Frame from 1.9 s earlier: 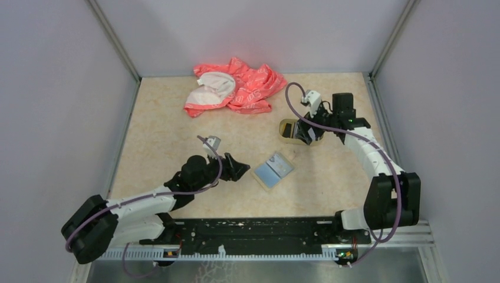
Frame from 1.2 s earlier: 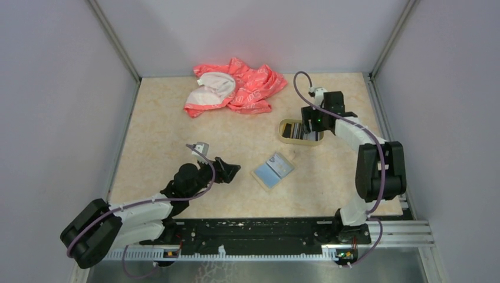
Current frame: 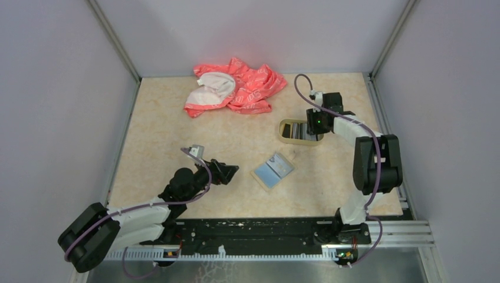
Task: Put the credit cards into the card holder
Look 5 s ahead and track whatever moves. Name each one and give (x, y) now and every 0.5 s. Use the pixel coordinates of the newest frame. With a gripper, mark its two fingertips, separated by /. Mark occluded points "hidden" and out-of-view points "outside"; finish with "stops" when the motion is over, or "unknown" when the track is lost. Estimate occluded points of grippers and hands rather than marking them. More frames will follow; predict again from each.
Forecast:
robot's right gripper: (308, 132)/(315, 131) (314, 131)/(320, 131) (317, 131)/(321, 132) (319, 132)/(322, 132) (319, 132)/(322, 133) (318, 133)/(322, 134) (314, 132)/(318, 133) (318, 133)/(319, 133) stops

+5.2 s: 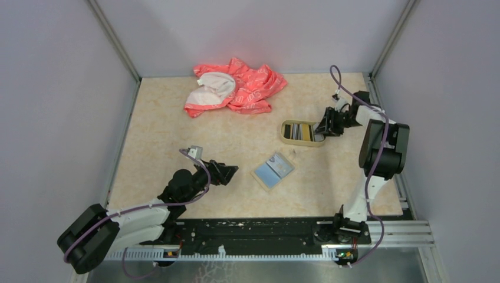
robot's right gripper: (314, 134)/(319, 135) (313, 134)/(318, 135) (320, 134)/(322, 135) (320, 134)/(323, 135) (319, 133)/(323, 135) (314, 134)/(318, 136) (321, 132)/(325, 134) (324, 133)/(326, 134) (325, 132)/(327, 134) (317, 133)/(322, 134) (317, 133)/(321, 134)

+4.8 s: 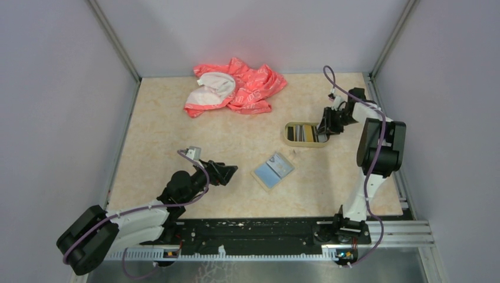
silver credit card: (322, 134) (322, 133) (323, 133) (323, 132) (324, 131) (326, 128) (321, 124) (287, 133) (275, 144) (269, 149) (267, 164)
robot's left gripper: (224, 163)/(236, 166) (224, 163)/(236, 166) (224, 163)/(236, 166) (224, 163)/(236, 166) (224, 163)/(236, 166) (224, 163)/(236, 166) (229, 161)/(239, 166) (250, 162)/(256, 172) (267, 150)/(274, 159) (275, 148)/(275, 148) (266, 165)/(266, 165)
robot's right gripper: (316, 134)/(320, 135) (322, 132)/(326, 133) (324, 132)/(326, 133) (327, 133)/(328, 134) (329, 134)/(329, 134) (338, 124)/(338, 124) (330, 122)/(330, 122) (292, 137)/(292, 137) (282, 144)/(282, 144) (280, 147)/(280, 146) (287, 176)/(286, 151)

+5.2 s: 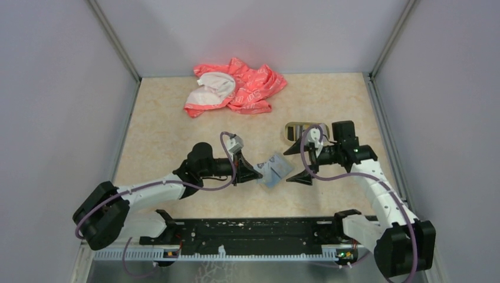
silver credit card: (267, 174) (268, 176) (269, 173) (271, 170) (277, 165) (280, 163) stops
robot's left gripper: (262, 175)/(262, 175) (264, 182)/(264, 182) (268, 181)/(268, 181) (266, 175)/(268, 181) (246, 185)/(253, 185) (253, 181)/(263, 177) (257, 173)/(264, 169) (251, 166)/(259, 163) (268, 170)/(268, 170) (266, 175)/(266, 175) (263, 176)/(263, 176)
robot's right gripper: (286, 179)/(283, 154) (276, 184)/(273, 168) (271, 177)/(270, 172) (270, 171)/(270, 171) (280, 158)/(280, 157) (281, 157)/(281, 157) (281, 158)/(282, 157) (284, 157)/(285, 157) stops

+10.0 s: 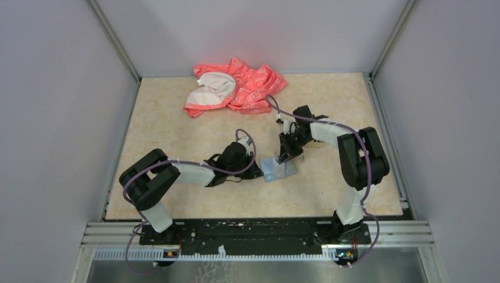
robot's left gripper: (262, 173)/(262, 173) (262, 173)/(262, 173) (262, 173)/(262, 173) (257, 172)/(259, 172) (277, 169)/(278, 169) (285, 165)/(286, 165) (286, 165)/(288, 166) (285, 165)/(286, 165) (284, 165)/(285, 165) (284, 164)/(286, 164) (280, 160)/(281, 160)

